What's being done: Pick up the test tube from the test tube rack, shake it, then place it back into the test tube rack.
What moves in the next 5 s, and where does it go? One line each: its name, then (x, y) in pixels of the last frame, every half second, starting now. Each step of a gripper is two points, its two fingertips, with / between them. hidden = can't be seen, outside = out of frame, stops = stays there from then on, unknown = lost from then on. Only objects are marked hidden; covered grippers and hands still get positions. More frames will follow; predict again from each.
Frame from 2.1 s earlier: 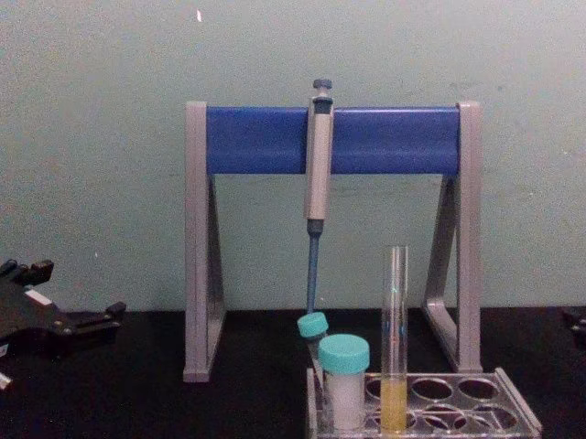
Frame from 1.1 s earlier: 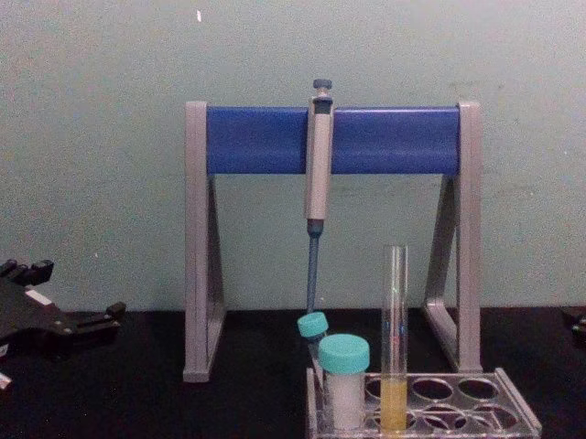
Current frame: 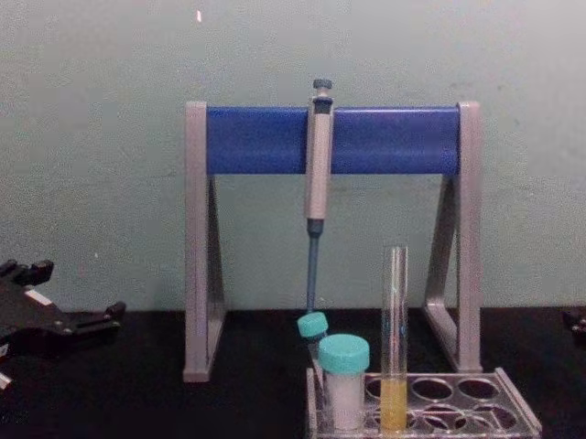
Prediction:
robot's right gripper: (570, 314)/outside (570, 314)/outside (569, 312)/outside (544, 330)/outside (477, 344)/(540, 314) (412, 344)/(468, 320) (377, 321)/(432, 306) (361, 321)/(416, 308) (360, 324)/(416, 310) (359, 322)/(410, 309) (379, 316)/(396, 312)

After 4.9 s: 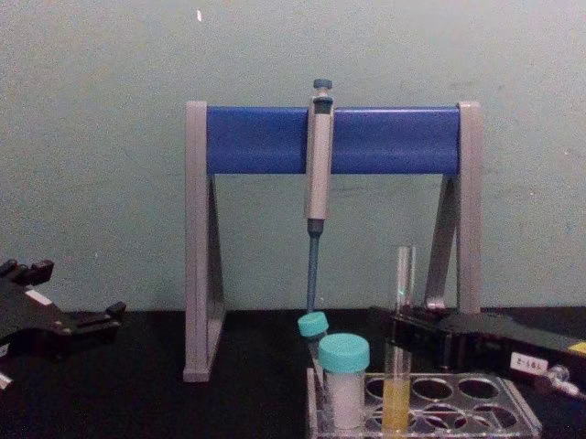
glass test tube with yellow liquid: (399, 353) (405, 352) (400, 352) (390, 349) (392, 327) (400, 282) (416, 260) (432, 238) (442, 221) (426, 225) (417, 224)
robot's right gripper: (375, 317)/(397, 312) (381, 316)/(395, 313) (376, 315)/(389, 310) (360, 320)/(374, 312) (363, 293)/(377, 285) (372, 233)/(387, 227) (390, 192)/(405, 187) (394, 184)/(409, 179) (434, 180)/(450, 175) (424, 196)/(439, 190) (389, 171)/(404, 168)

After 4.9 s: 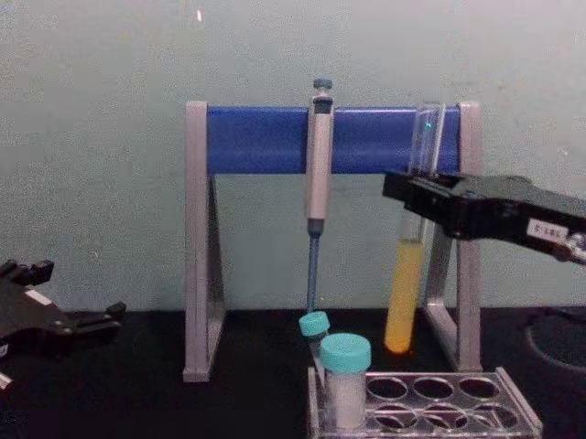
glass test tube with yellow liquid: (414, 228) (431, 209) (460, 232) (430, 247) (417, 206) (433, 212) (453, 224) (448, 249) (414, 239) (429, 225) (435, 220)
robot's right gripper: (390, 179)/(405, 175) (409, 166)/(424, 162) (433, 191)/(449, 184) (404, 199)/(419, 194) (398, 159)/(414, 157) (415, 169)/(430, 166) (429, 183)/(444, 178) (423, 208)/(438, 202) (390, 183)/(404, 180) (412, 177)/(428, 173) (414, 177)/(430, 173)

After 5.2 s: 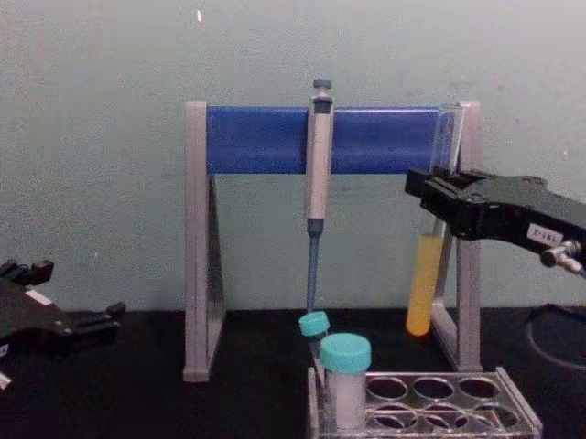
glass test tube with yellow liquid: (435, 220) (434, 219) (438, 222) (425, 245) (413, 268) (407, 290) (405, 311) (402, 327) (397, 341) (395, 349) (395, 351)
robot's right gripper: (414, 178)/(430, 173) (414, 176)/(430, 172) (417, 177)/(432, 173) (407, 192)/(422, 186) (387, 219)/(401, 212) (381, 240)/(395, 233) (380, 262)/(394, 255) (377, 281)/(390, 274) (371, 303)/(384, 295) (368, 314)/(381, 306) (367, 317)/(381, 310)

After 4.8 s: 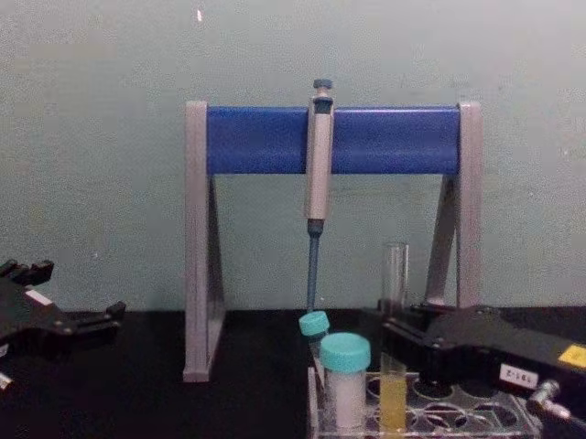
robot's right gripper: (367, 317)/(381, 309) (369, 317)/(382, 310) (359, 321)/(387, 306) (346, 328)/(399, 300) (344, 322)/(401, 292) (380, 209)/(441, 183) (508, 195)/outside (535, 306)/outside (530, 369)/outside (526, 384)/outside (525, 383)/outside

